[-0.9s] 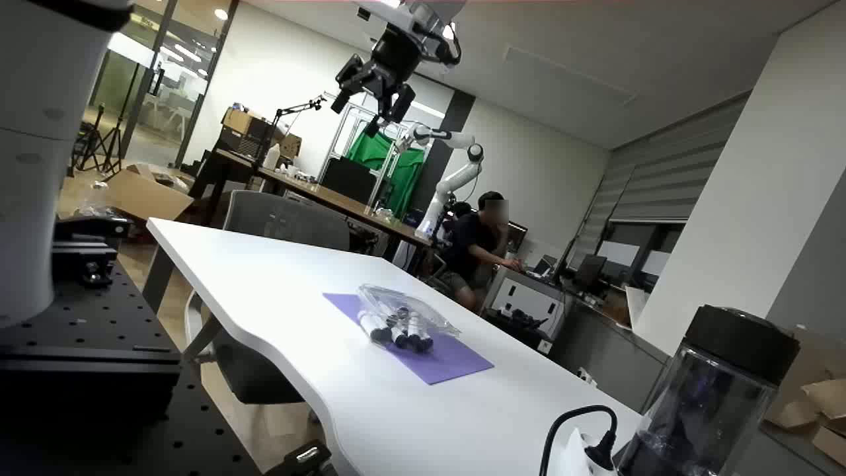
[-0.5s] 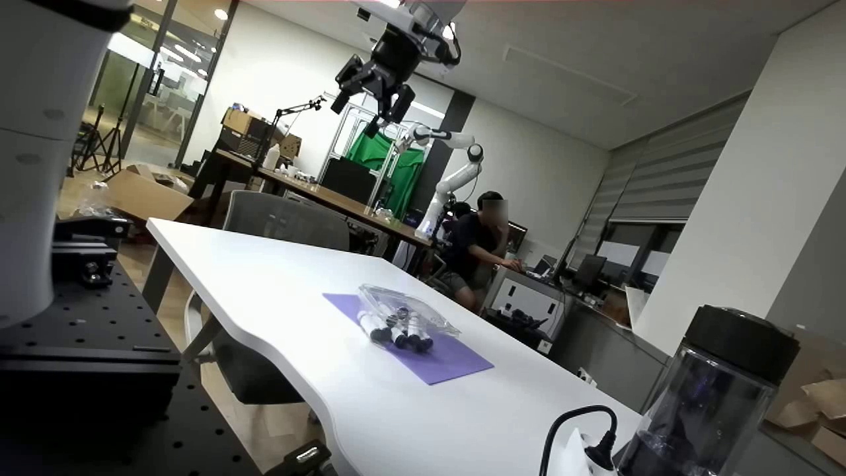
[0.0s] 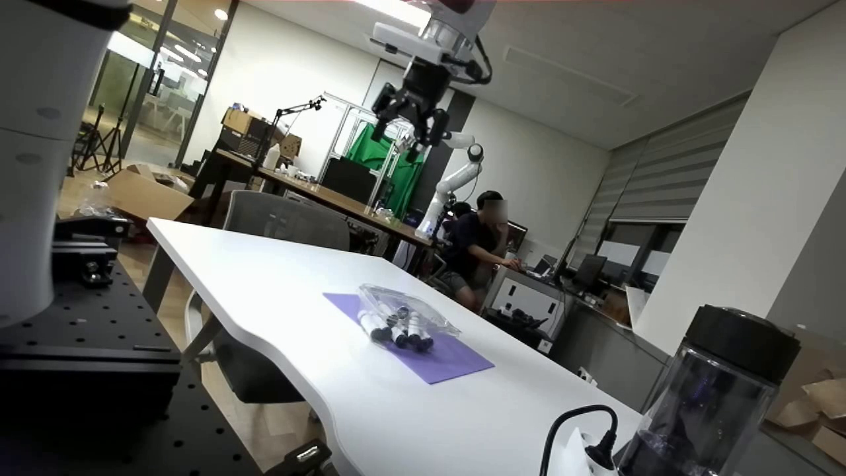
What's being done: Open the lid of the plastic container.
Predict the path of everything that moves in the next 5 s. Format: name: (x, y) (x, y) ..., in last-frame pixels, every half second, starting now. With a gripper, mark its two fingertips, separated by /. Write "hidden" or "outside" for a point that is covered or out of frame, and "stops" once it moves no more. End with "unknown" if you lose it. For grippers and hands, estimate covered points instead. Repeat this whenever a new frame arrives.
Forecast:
clear plastic container lid: (410, 307) (410, 307) (410, 307) (410, 307) (410, 307) (410, 307) (410, 307) (410, 306) (410, 295) (403, 267) (382, 264)
gripper: (408, 161)/(376, 141) (497, 246)/(463, 227) (516, 285)/(484, 263) (509, 289)/(478, 265) (513, 322)/(481, 289) (479, 341)/(453, 304) (461, 337)/(439, 299) (461, 332)/(443, 293) (456, 312)/(448, 271) (452, 258)/(454, 219) (413, 227)/(419, 191)

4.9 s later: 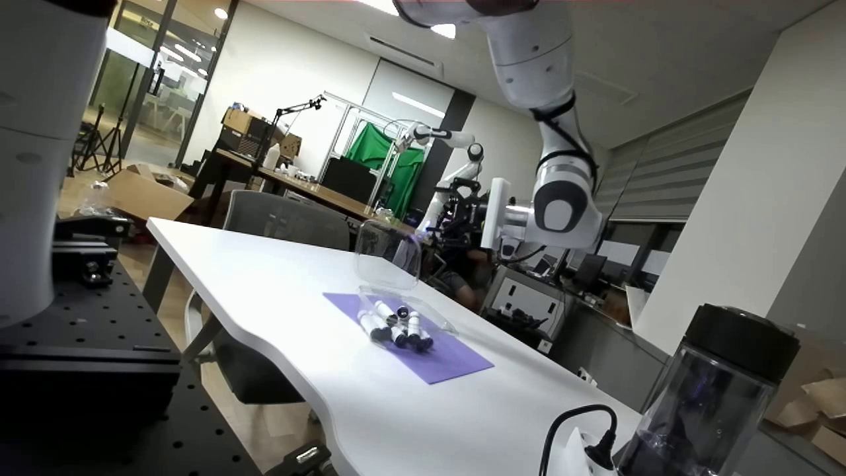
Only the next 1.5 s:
clear plastic container lid: (389, 255) (363, 290) stops
gripper: (427, 230)/(434, 193) (396, 239)/(399, 203) (453, 235)/(442, 201) (508, 227)/(484, 198)

